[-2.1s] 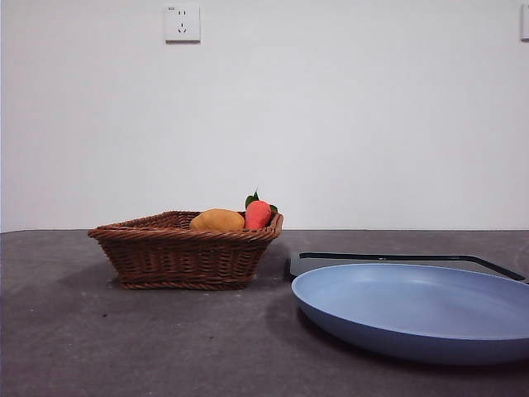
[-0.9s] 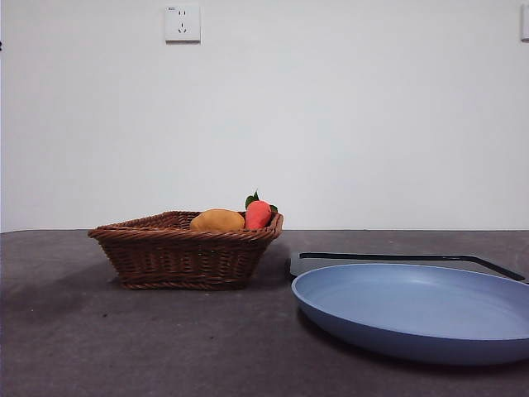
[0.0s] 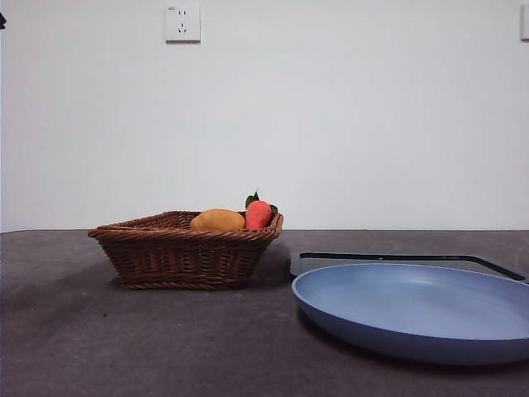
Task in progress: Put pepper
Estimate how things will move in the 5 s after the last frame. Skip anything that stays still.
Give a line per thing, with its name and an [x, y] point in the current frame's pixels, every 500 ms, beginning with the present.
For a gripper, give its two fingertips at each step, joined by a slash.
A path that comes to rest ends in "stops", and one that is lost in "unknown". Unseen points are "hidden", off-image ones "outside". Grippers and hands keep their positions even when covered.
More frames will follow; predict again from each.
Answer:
blue plate: [425, 313] [425, 313] [425, 313] [428, 261] [440, 143] [450, 89] [450, 91] [444, 106] [410, 185] [403, 199] [407, 202]
green pepper: hidden hidden hidden hidden hidden hidden hidden [210, 198] [300, 81] [376, 175] [398, 190]
left gripper: [3, 28]/[6, 21] [8, 17]/[12, 10] [11, 19]/[15, 11] [55, 58]/[74, 45] [144, 159]/[187, 144] [182, 233]/[221, 228] [179, 256]/[210, 254] [199, 198]/[230, 202] [285, 87]/[328, 87] [358, 177]/[400, 184] [363, 189]/[410, 192]
right gripper: outside [491, 265]/[527, 268] [506, 301]/[527, 307] [519, 250]/[527, 258] [527, 167]/[527, 175] outside outside outside [497, 182]/[508, 190] [489, 198]/[502, 204] [493, 199]/[506, 206]

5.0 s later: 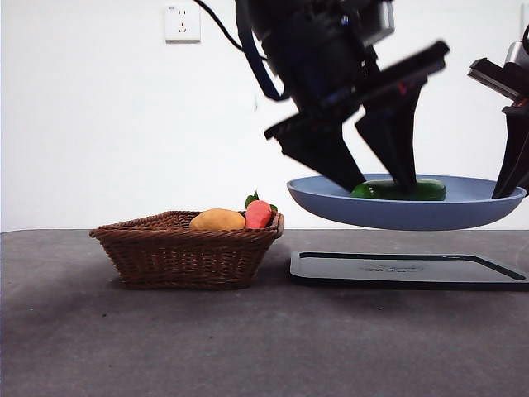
blue plate: [407, 202] [415, 208] [397, 255] stops
green pepper: [398, 191] [410, 201] [395, 250] stops
left gripper: [364, 189]/[411, 193] [337, 34]/[381, 7] outside outside outside outside outside outside outside outside outside
right gripper: [493, 199]/[506, 206] [496, 204]/[508, 210] [470, 254]/[478, 260] [465, 232]/[499, 244] outside outside outside outside outside outside outside

